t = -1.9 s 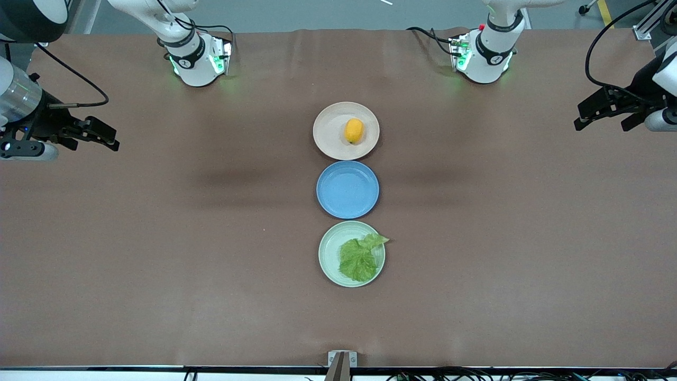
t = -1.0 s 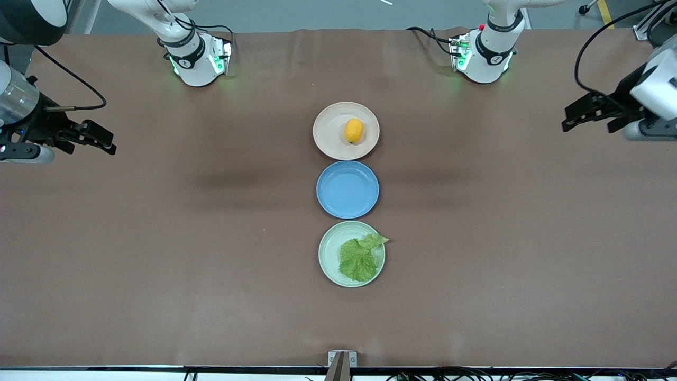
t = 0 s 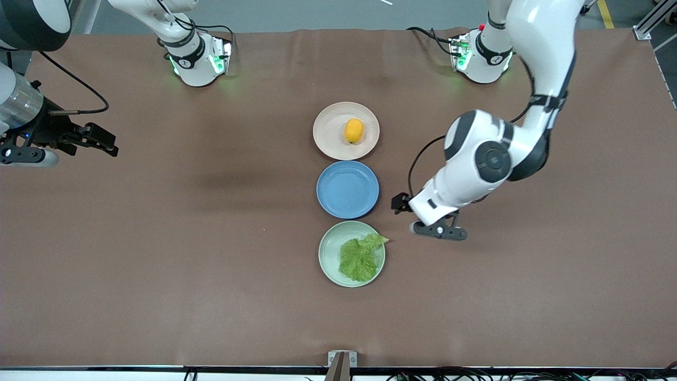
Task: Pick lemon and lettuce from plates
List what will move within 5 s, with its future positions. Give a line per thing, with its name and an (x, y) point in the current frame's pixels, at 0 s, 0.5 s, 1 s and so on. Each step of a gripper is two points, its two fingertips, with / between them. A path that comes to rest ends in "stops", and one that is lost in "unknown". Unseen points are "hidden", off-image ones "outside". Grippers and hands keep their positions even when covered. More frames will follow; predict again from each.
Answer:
yellow lemon: (354, 130) (354, 130) (354, 130) (354, 130) (354, 130) (354, 130) (354, 130) (354, 130) (354, 130) (345, 138) (301, 161)
green lettuce leaf: (361, 258) (361, 258) (361, 258) (361, 258) (360, 259) (361, 260) (372, 260) (448, 231) (486, 215) (479, 206) (476, 207)
robot's left gripper: (395, 212)/(426, 217) (365, 241)/(395, 244) (356, 252)/(383, 255) (353, 251)/(374, 254) (357, 252)/(372, 254) (365, 255)/(367, 255) (375, 257)/(376, 257) (452, 236)/(453, 236) (492, 217)/(492, 216) (481, 203)/(482, 202) (478, 201)/(484, 200)
robot's right gripper: (77, 152)/(115, 153) (77, 152)/(115, 153) (80, 153)/(118, 154) (116, 162)/(151, 161) (192, 139)/(225, 145) (282, 115)/(310, 125) (326, 118)/(351, 126) (340, 123)/(365, 130) (341, 128)/(365, 134) (343, 134)/(360, 138) (295, 156)/(314, 162)

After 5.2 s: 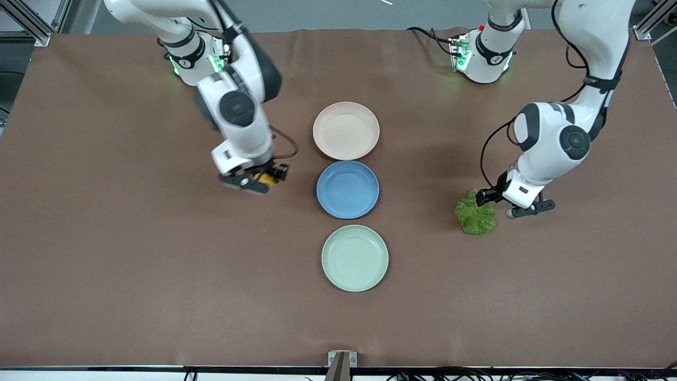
yellow lemon: (267, 177) (209, 201) (195, 206) stops
robot's left gripper: (480, 204)/(495, 200) (520, 171)/(551, 167) (561, 142)/(598, 140) (568, 136)/(607, 134) (570, 137)/(609, 135) (578, 136)/(619, 133) (581, 135)/(623, 133) stops
robot's right gripper: (253, 176)/(273, 181) (194, 201)/(214, 204) (186, 209)/(205, 210) (185, 212)/(203, 213) (175, 212)/(203, 213) (117, 193)/(153, 191) (72, 188)/(113, 187) (81, 190)/(119, 189) (80, 188)/(119, 186) (86, 170)/(124, 168) (84, 152)/(122, 151)

